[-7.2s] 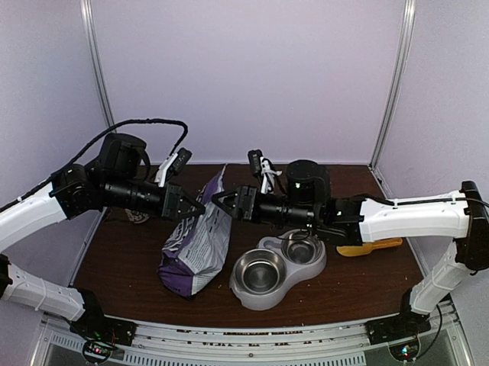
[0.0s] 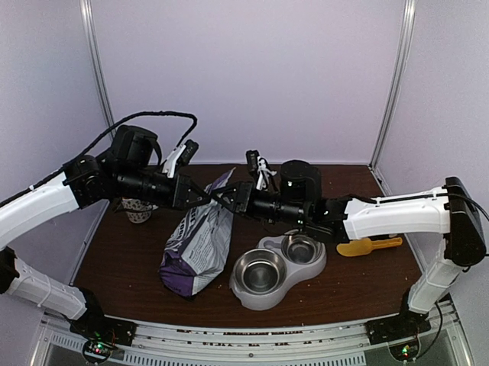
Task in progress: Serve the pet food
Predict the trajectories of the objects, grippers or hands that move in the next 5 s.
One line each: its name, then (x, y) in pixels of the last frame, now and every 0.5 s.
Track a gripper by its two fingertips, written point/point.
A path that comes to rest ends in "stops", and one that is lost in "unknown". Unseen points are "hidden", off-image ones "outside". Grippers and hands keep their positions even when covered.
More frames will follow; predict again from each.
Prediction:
purple and white pet food bag: (198, 242) (198, 242) (198, 242) (193, 235) (186, 223) stops
left gripper: (211, 201)/(210, 198) (208, 199)/(207, 197) (206, 199)/(205, 197) (195, 190)/(194, 188) (178, 175)/(177, 172) (180, 175)/(180, 172) (183, 175)/(182, 172) (185, 175)/(184, 172) (187, 175)/(186, 172) (189, 175)/(188, 172) (191, 175)/(190, 173)
right gripper: (210, 194)/(212, 192) (207, 193)/(209, 191) (210, 197)/(213, 192) (232, 193)/(233, 188) (262, 181)/(263, 178) (261, 181)/(262, 178) (260, 181)/(261, 178) stops

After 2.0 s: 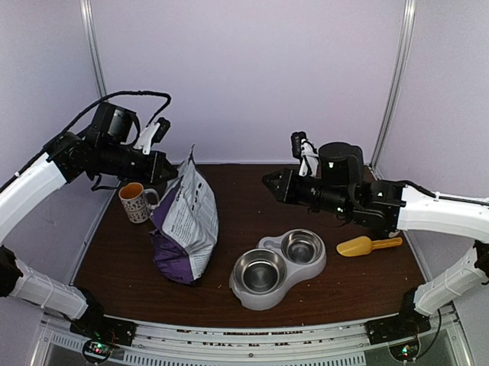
left gripper: (178, 175)/(177, 172) (180, 175)/(179, 172) (182, 175)/(182, 172) (185, 175)/(184, 172) (187, 175)/(186, 172) (189, 175)/(188, 172) (191, 175)/(190, 173) (193, 175)/(193, 173) (196, 175)/(195, 173) (198, 175)/(197, 173) (200, 175)/(199, 173)

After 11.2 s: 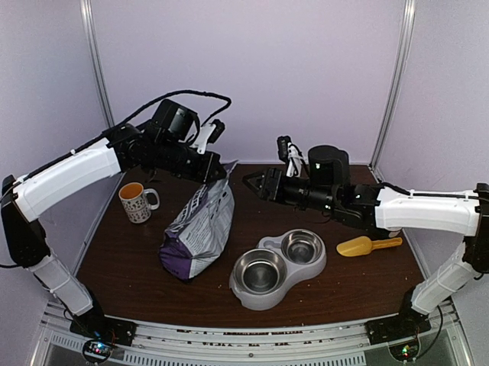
right gripper: (242, 181)/(244, 178) (230, 176)/(234, 172) (228, 173)/(231, 170) (231, 173)/(231, 171) (237, 177)/(237, 175) (237, 177)/(238, 175) (232, 172)/(232, 170) (227, 168)/(228, 166) (227, 171)/(228, 169) (226, 174)/(228, 171) (223, 176)/(225, 173)

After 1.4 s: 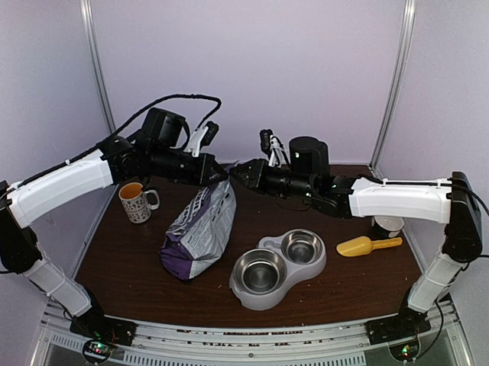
left gripper: (228, 177)/(228, 175) (227, 176)/(226, 174) (225, 175)/(225, 173) (225, 176)/(225, 173) (225, 176)/(225, 174) (225, 176)/(225, 174) (225, 176)/(225, 174) (225, 176)/(224, 174) (223, 175)/(222, 173) (217, 172)/(216, 169) (209, 168)/(209, 165)
right gripper: (229, 172)/(230, 170) (235, 176)/(236, 174) (239, 178)/(240, 176) (233, 173)/(234, 171) (227, 168)/(228, 166) (227, 170)/(228, 168) (227, 173)/(228, 171) (224, 175)/(226, 173) (221, 175)/(223, 173) (231, 174)/(232, 171) (246, 173)/(247, 170)

